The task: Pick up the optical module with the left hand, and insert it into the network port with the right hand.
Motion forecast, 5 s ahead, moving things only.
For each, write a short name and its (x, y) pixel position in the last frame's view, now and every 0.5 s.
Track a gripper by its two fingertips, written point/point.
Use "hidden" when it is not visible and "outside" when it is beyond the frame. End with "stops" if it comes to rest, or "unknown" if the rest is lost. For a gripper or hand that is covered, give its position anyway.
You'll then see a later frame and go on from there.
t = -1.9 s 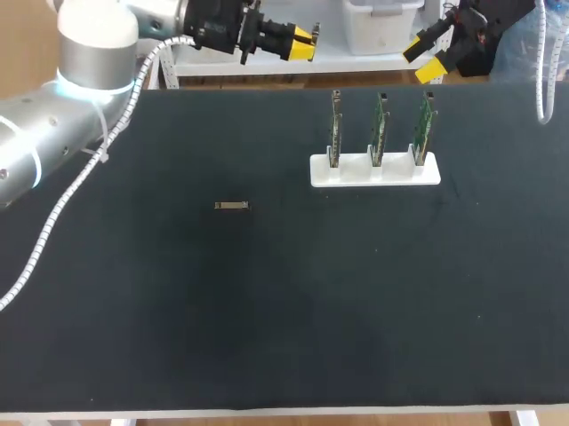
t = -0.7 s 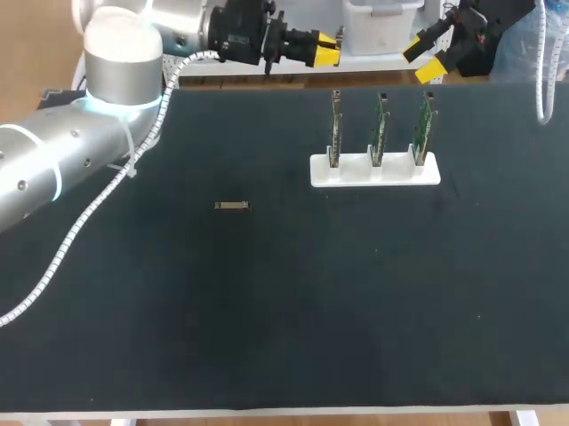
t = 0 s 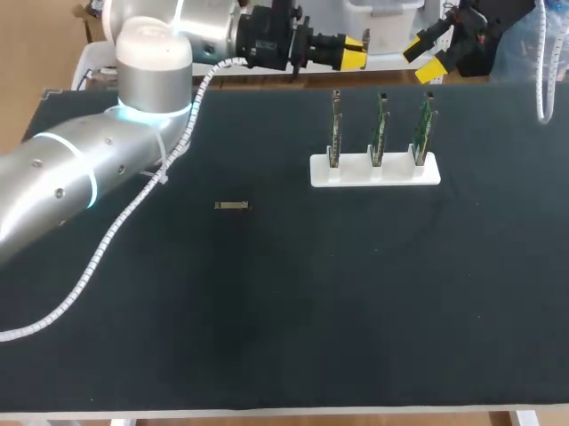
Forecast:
small metal optical module: (365, 49) (372, 51) (380, 52) (386, 53) stops
robot's left gripper: (366, 53)/(365, 57) (365, 58)/(364, 62) (377, 56)/(377, 61) (387, 59)/(387, 64) stops
robot's right gripper: (417, 77)/(405, 59) (417, 77)/(405, 59) (417, 77)/(405, 59) (417, 77)/(405, 59) (417, 77)/(405, 59) (417, 77)/(405, 59) (417, 77)/(405, 59) (417, 77)/(405, 59) (417, 77)/(405, 59) (418, 64)/(409, 42) (408, 54)/(400, 31)

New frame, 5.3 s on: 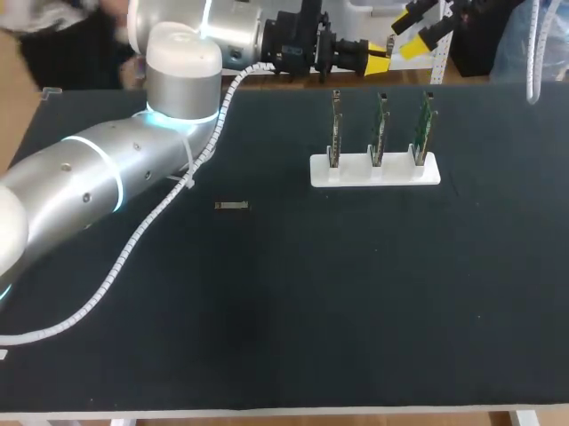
robot's left gripper: (388, 58)/(388, 62) (388, 58)/(388, 62) (388, 58)/(388, 62) (388, 58)/(388, 62) (388, 58)/(388, 62) (387, 57)/(388, 61) (389, 54)/(389, 66) (388, 44)/(389, 77) (382, 47)/(383, 79) (369, 50)/(368, 79) (368, 56)/(366, 85)
robot's right gripper: (401, 54)/(393, 31) (400, 55)/(392, 33) (393, 53)/(386, 31) (389, 54)/(382, 31) (387, 49)/(382, 34) (386, 45)/(384, 41) stops

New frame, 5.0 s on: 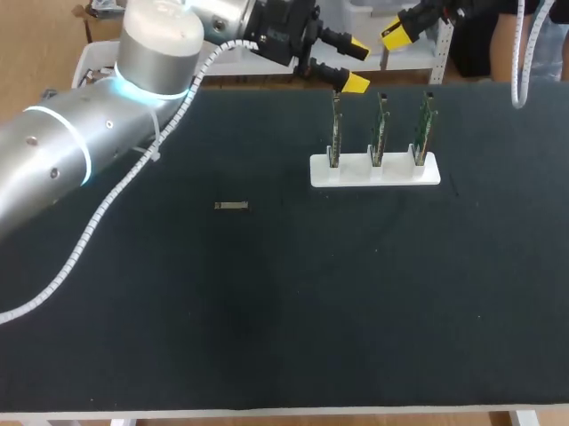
small metal optical module: (386, 51) (386, 51) (386, 51) (386, 51) (386, 51) (386, 51) (387, 54) (387, 59) (387, 64) (388, 68) (389, 73)
robot's left gripper: (368, 56)/(366, 85) (363, 55)/(363, 84) (356, 54)/(357, 83) (355, 56)/(357, 84) stops
robot's right gripper: (384, 42)/(383, 39) (384, 42)/(383, 39) (384, 42)/(383, 38) (384, 42)/(383, 38) (384, 42)/(383, 38) (384, 42)/(383, 38) (388, 47)/(387, 43) (386, 51)/(385, 47) (385, 57)/(383, 53) (386, 62)/(384, 58) (388, 66)/(386, 62)

